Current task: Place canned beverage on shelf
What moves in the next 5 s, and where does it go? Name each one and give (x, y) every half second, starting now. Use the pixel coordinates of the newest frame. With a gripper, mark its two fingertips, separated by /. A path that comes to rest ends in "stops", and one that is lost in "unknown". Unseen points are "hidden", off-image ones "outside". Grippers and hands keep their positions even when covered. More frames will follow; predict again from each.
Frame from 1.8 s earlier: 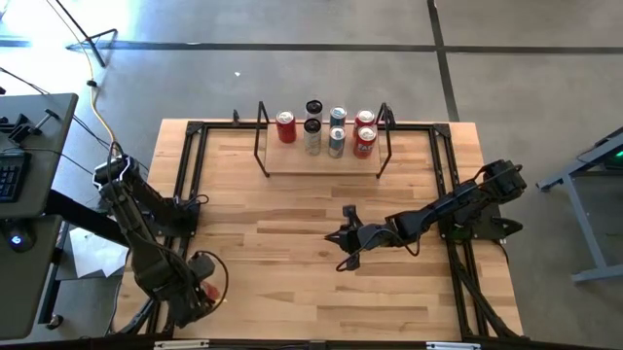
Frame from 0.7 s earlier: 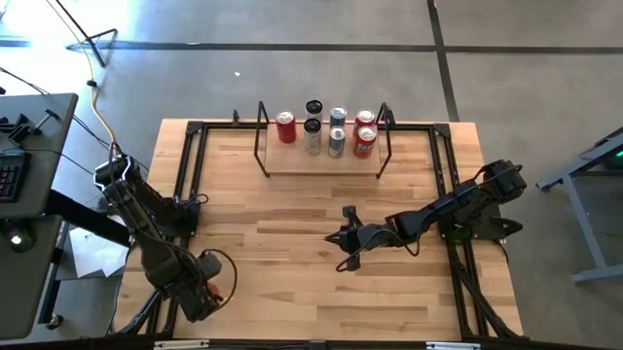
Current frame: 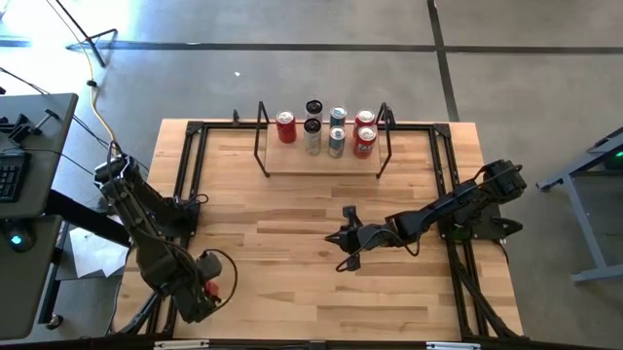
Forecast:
red soda can: (206, 291) (206, 291) (206, 291) (206, 291) (206, 290) (206, 289) (212, 284) (218, 277) (219, 273) (238, 258) (259, 248)
robot's left gripper: (195, 282)/(203, 299) (190, 279)/(199, 296) (192, 280)/(202, 296) (193, 280)/(201, 297) (190, 284)/(196, 299) (177, 307)/(178, 308) (202, 297)/(202, 297) (214, 284)/(214, 284) (198, 284)/(198, 284) (224, 259)/(224, 259) (248, 236)/(248, 236)

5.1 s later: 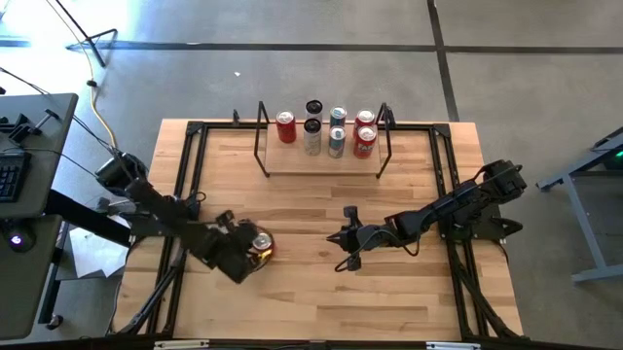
red soda can: (263, 246) (266, 245) (268, 236) (268, 230) stops
robot's left gripper: (253, 235)/(253, 235) (256, 259)/(256, 259) (276, 245)/(276, 245) (287, 246)/(287, 246) (271, 243)/(272, 251) (262, 220)/(270, 240) (262, 210)/(271, 229) stops

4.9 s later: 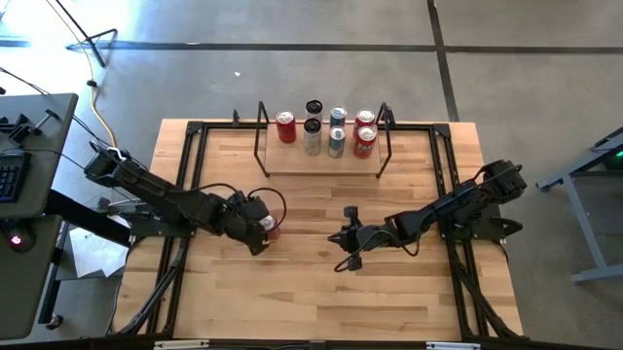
red soda can: (269, 228) (274, 224) (281, 223) (283, 222) (284, 221) (287, 221) (287, 219) (287, 206) (287, 174) (285, 153) (285, 147)
robot's left gripper: (260, 212)/(269, 230) (263, 213)/(269, 225) (269, 216)/(273, 225) (273, 206)/(281, 222) (278, 207)/(285, 223) (281, 206)/(288, 222) (282, 205)/(287, 218) (281, 191)/(287, 204) (283, 158)/(290, 170) (279, 135)/(286, 146) (278, 132)/(285, 143)

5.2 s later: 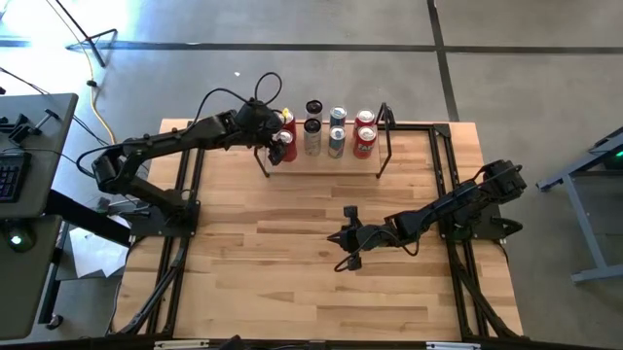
robot's left gripper: (279, 131)/(287, 143) (280, 129)/(288, 140) (280, 129)/(288, 141) (284, 132)/(291, 144) (282, 133)/(289, 145) (280, 132)/(289, 145) (277, 124)/(287, 139) (274, 142)/(281, 155) (275, 197)/(275, 198) (267, 204)/(267, 204) (255, 204)/(255, 204)
robot's right gripper: (327, 238)/(327, 238) (327, 238)/(327, 238) (327, 238)/(327, 238) (327, 238)/(327, 238) (327, 238)/(327, 238) (327, 238)/(327, 238) (327, 238)/(327, 238) (327, 236)/(327, 236) (334, 223)/(334, 223) (372, 209)/(372, 209) (385, 196)/(385, 196)

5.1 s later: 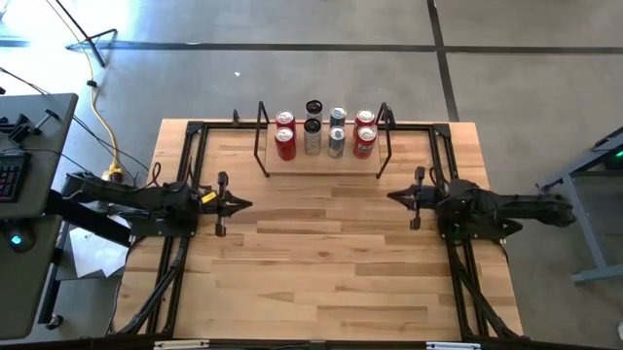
robot's left gripper: (253, 204)/(253, 204) (246, 200)/(246, 200) (247, 191)/(247, 191) (246, 184)/(246, 184) stops
robot's right gripper: (387, 195)/(387, 195) (392, 191)/(392, 191) (392, 185)/(392, 185) (396, 175)/(396, 175) stops

